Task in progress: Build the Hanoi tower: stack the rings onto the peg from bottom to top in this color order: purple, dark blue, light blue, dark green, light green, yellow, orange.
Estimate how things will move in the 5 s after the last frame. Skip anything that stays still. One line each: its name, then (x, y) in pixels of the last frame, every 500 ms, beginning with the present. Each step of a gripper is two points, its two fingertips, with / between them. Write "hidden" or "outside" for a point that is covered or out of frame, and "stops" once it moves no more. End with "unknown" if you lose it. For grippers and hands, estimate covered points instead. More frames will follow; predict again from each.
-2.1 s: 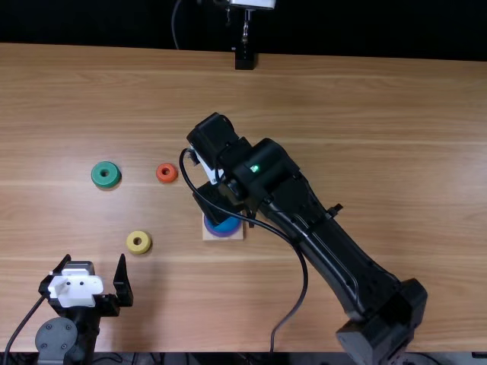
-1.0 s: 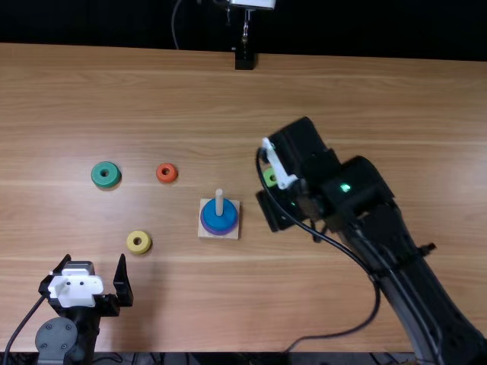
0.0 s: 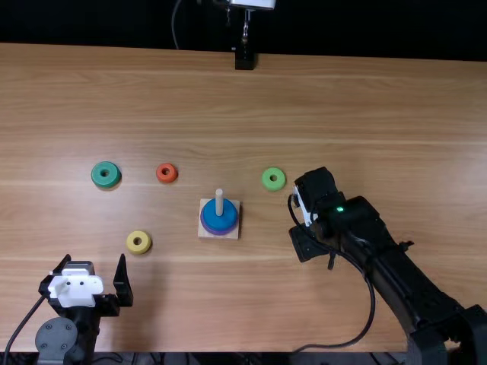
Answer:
robot's right gripper: (300, 244)/(328, 233) (291, 226)/(327, 216) (283, 214)/(324, 204) (285, 207)/(329, 205) (295, 208)/(338, 210) (293, 219)/(336, 218) (293, 222)/(335, 221) (291, 216)/(333, 215) (299, 216)/(327, 215) (299, 211)/(328, 208) (270, 195)/(300, 184)

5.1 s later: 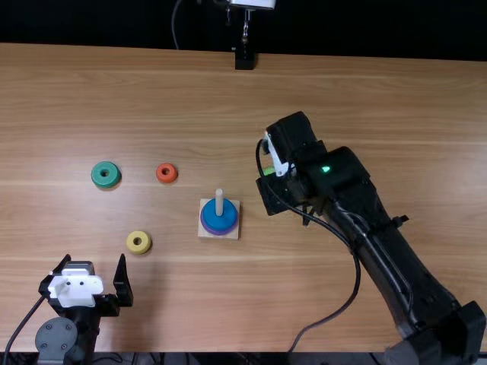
light blue ring: hidden (255, 178) hidden hidden hidden (221, 203) (222, 208) (223, 211) (226, 208) stops
wooden peg base: (219, 217) (219, 217) (219, 217) (219, 217) (219, 217) (220, 219) (220, 219) (221, 217) (225, 214) stops
dark blue ring: (219, 215) (219, 215) (219, 215) (219, 215) (219, 215) (221, 216) (221, 216) (223, 214) (226, 211) stops
purple ring: (219, 217) (219, 217) (219, 217) (219, 217) (219, 217) (220, 219) (220, 219) (222, 217) (226, 214) stops
robot's right gripper: (264, 194)/(295, 181) (233, 184)/(264, 166) (207, 191)/(236, 170) (200, 194)/(229, 173) (200, 195)/(229, 174) (203, 202)/(231, 182) (195, 215)/(230, 186) (208, 195)/(249, 168) (269, 175)/(316, 158) (297, 182)/(347, 169) (349, 192)/(404, 186)

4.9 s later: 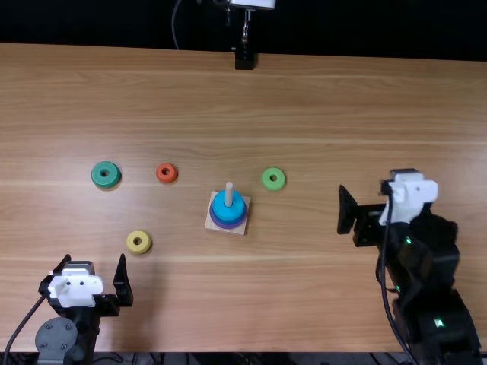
robot's left gripper: (73, 257)/(124, 256) (73, 257)/(124, 256) (73, 257)/(124, 256) (73, 257)/(124, 256) (73, 257)/(124, 256) (73, 257)/(124, 256) (73, 257)/(124, 256) (70, 258)/(122, 258) (45, 224)/(101, 217) (55, 222)/(108, 215) (71, 183)/(120, 179)
robot's right gripper: (340, 185)/(394, 180) (354, 223)/(409, 217) (347, 251)/(398, 245) (349, 254)/(399, 251) stops

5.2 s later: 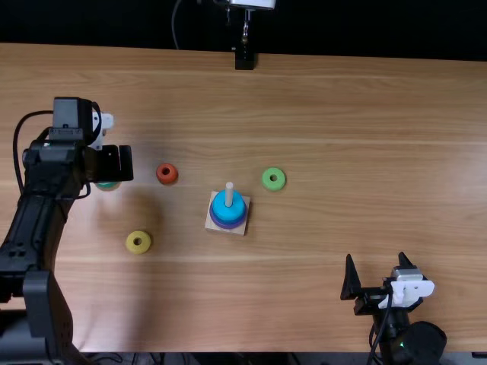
robot's left gripper: (78, 168)/(125, 164) (85, 174)/(130, 170) (86, 167)/(130, 164) (80, 164)/(124, 163) (81, 167)/(125, 166) (81, 170)/(125, 169) (82, 176)/(125, 175) (86, 177)/(121, 176) (90, 176)/(118, 176) (88, 176)/(117, 176) (112, 180)/(143, 186)

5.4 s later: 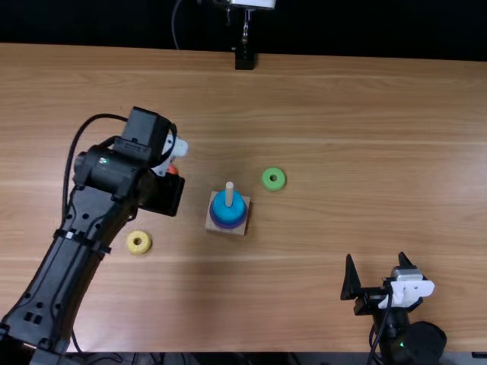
robot's left gripper: (141, 189)/(173, 196) (165, 181)/(198, 188) (203, 174)/(236, 182) (210, 177)/(243, 184) (211, 178)/(243, 186) (215, 181)/(247, 189) (212, 188)/(244, 196) (208, 199)/(245, 209) (207, 196)/(252, 205) (180, 144)/(230, 147) (112, 140)/(166, 135)

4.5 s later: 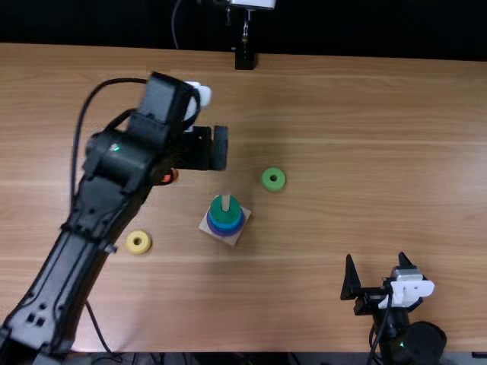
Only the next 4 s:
robot's left gripper: (175, 141)/(226, 143) (109, 141)/(163, 136) (69, 178)/(123, 169) (70, 228)/(124, 230) (76, 250)/(127, 252) (75, 248)/(127, 250) (77, 256)/(128, 258) stops

